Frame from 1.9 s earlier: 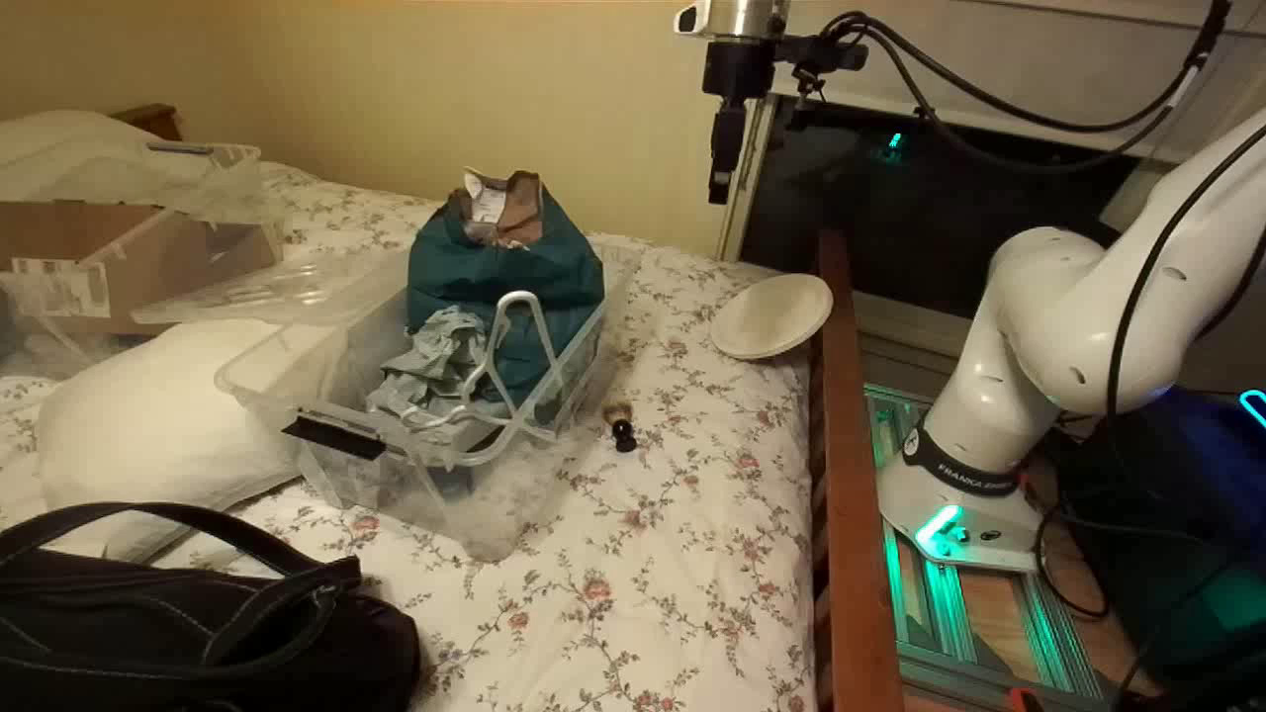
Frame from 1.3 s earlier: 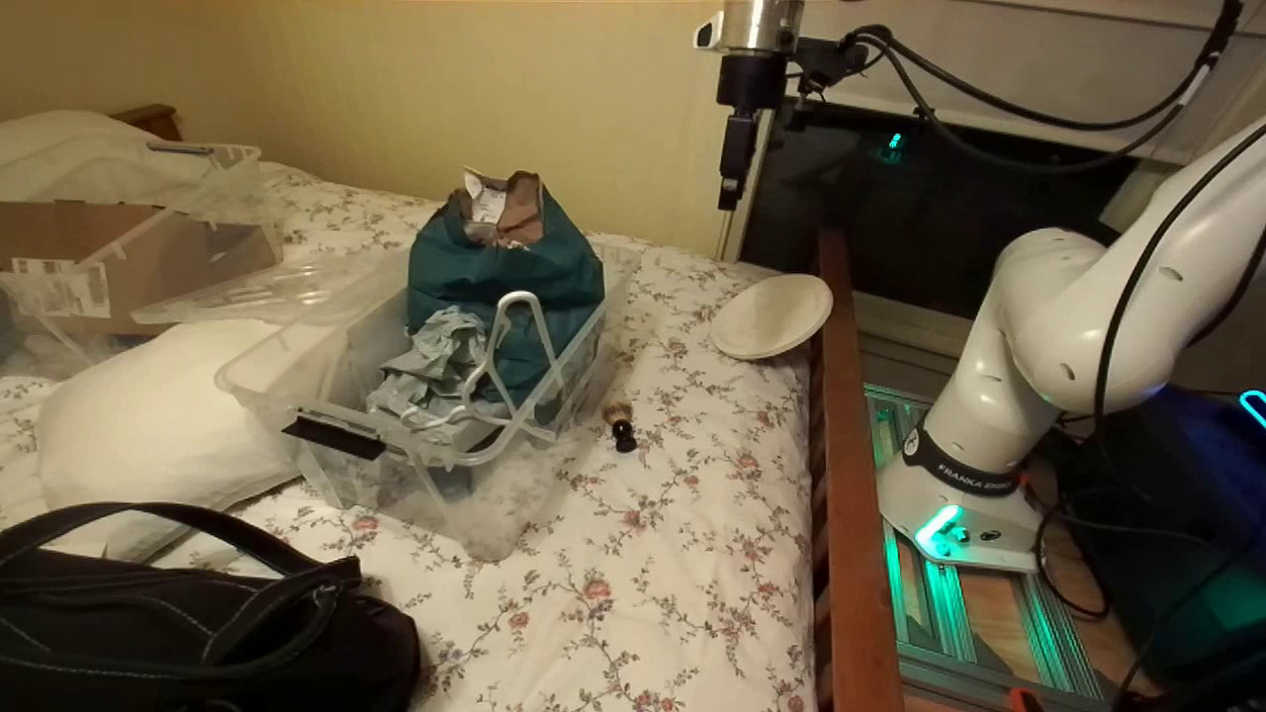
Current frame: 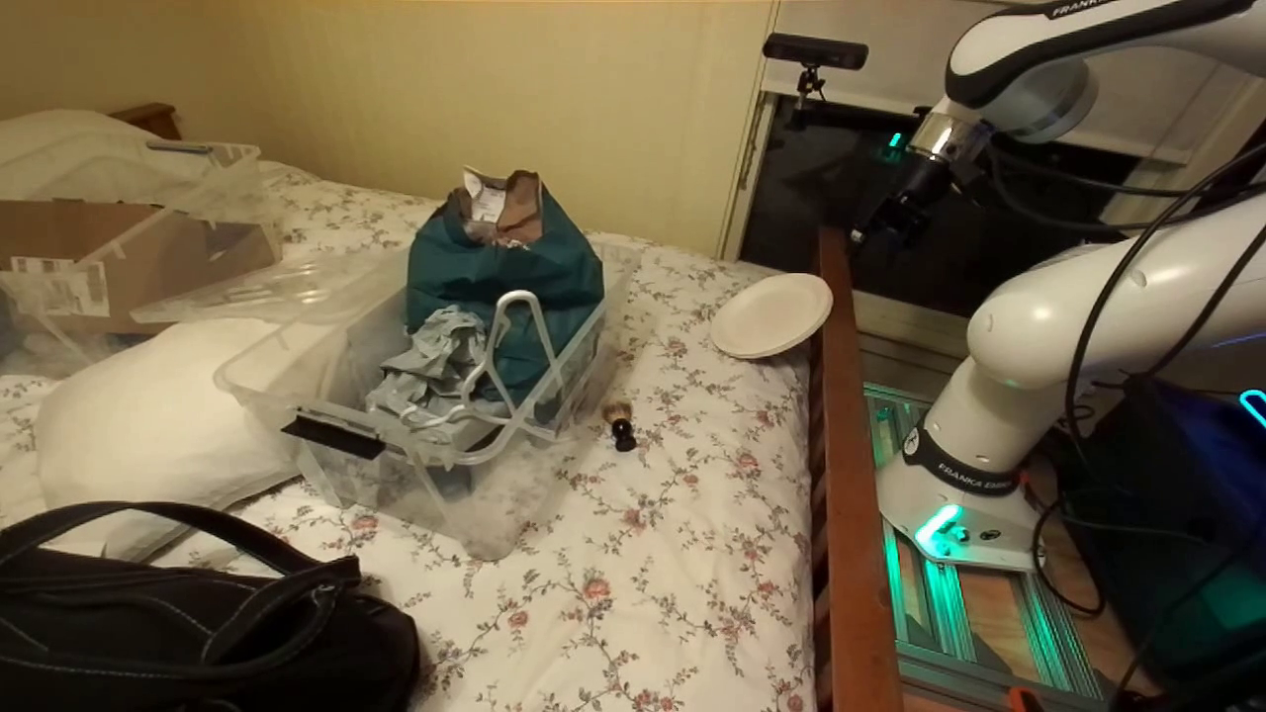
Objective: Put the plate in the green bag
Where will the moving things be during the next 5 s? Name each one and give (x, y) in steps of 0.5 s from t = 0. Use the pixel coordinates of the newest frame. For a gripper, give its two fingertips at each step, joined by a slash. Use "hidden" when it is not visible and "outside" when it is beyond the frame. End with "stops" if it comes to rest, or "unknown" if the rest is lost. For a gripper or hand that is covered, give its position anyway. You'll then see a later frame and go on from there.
white paper plate stack: (772, 316) (772, 316) (772, 316) (772, 316) (772, 316) (772, 316) (772, 316) (769, 315) (766, 313) (795, 321) (798, 317)
gripper: (880, 268)/(851, 258) (869, 264)/(833, 250) (870, 281)/(832, 264) (863, 297)/(825, 278) (854, 297)/(817, 278) (851, 297)/(817, 282) (835, 308)/(811, 297) (819, 304)/(813, 301) (804, 292)/(802, 291) (820, 286)/(820, 286) (853, 268)/(853, 268)

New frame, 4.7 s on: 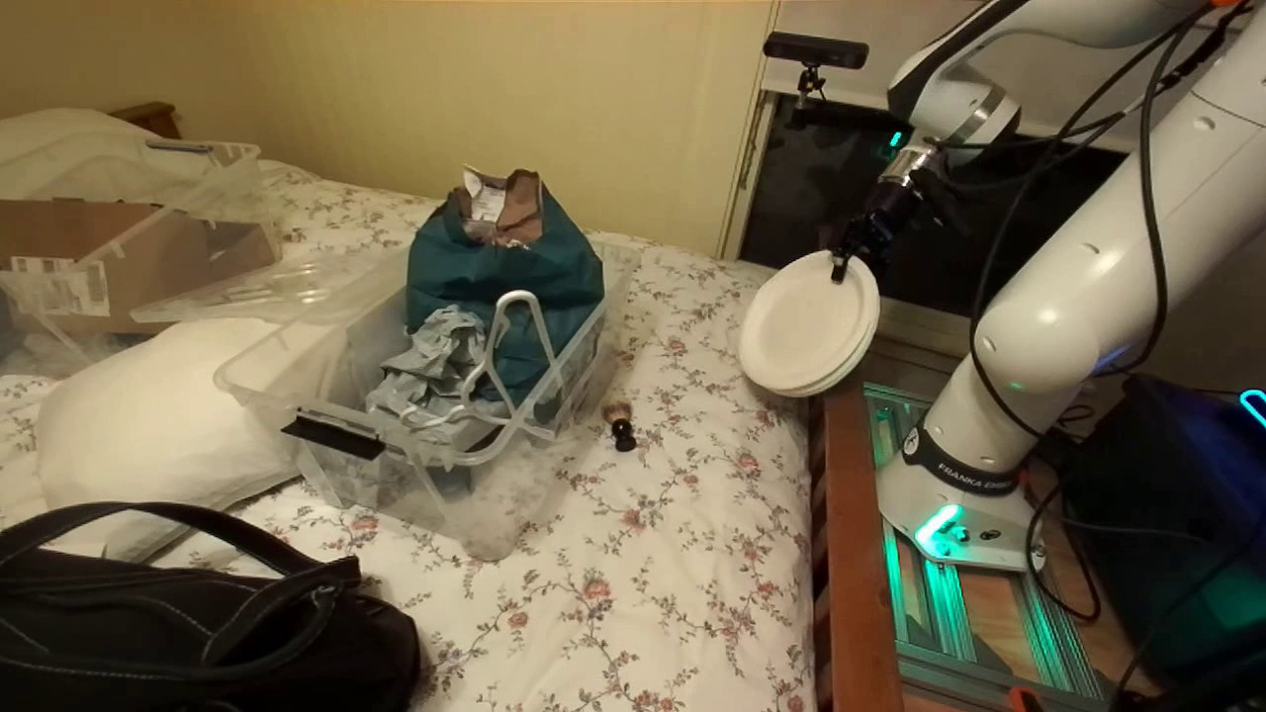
white paper plate stack: (809, 324) (792, 314) (774, 303) (718, 272) (647, 216) (584, 151) (555, 133) (540, 164) (529, 184) (523, 187) (510, 184)
gripper: (836, 286)/(835, 285) (856, 261)/(856, 261) (826, 265)/(826, 265) (740, 199)/(740, 199) (723, 195)/(723, 195) (646, 116)/(646, 116) (608, 107)/(608, 107) (580, 129)/(580, 129) (562, 131)/(562, 131) (552, 123)/(552, 123) (535, 118)/(524, 103)

